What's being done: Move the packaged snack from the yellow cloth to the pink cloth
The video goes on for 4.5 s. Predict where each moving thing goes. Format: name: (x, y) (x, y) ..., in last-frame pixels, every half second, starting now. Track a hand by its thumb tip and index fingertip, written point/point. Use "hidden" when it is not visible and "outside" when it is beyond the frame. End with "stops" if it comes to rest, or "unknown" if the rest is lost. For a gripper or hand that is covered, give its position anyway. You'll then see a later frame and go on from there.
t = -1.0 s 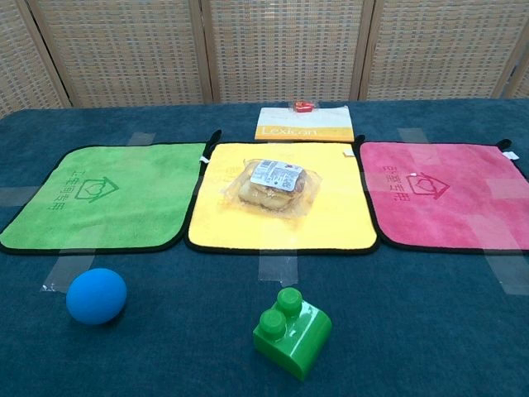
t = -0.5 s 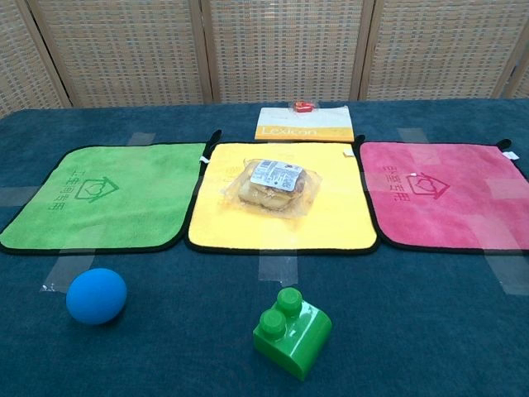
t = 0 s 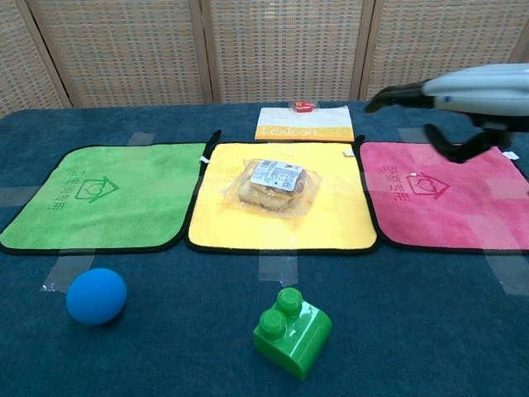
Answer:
packaged snack in clear wrapper: (273, 188) (273, 188) (273, 188) (280, 187) (324, 184) (383, 185) (439, 189) stops
five-fingered robot hand: (427, 127)/(368, 109) (280, 151)/(236, 141) (245, 181)/(209, 180) (259, 198)/(235, 203) (314, 182)/(297, 194) (371, 171)/(357, 187) (426, 169)/(413, 185) (409, 141)/(386, 157) outside outside

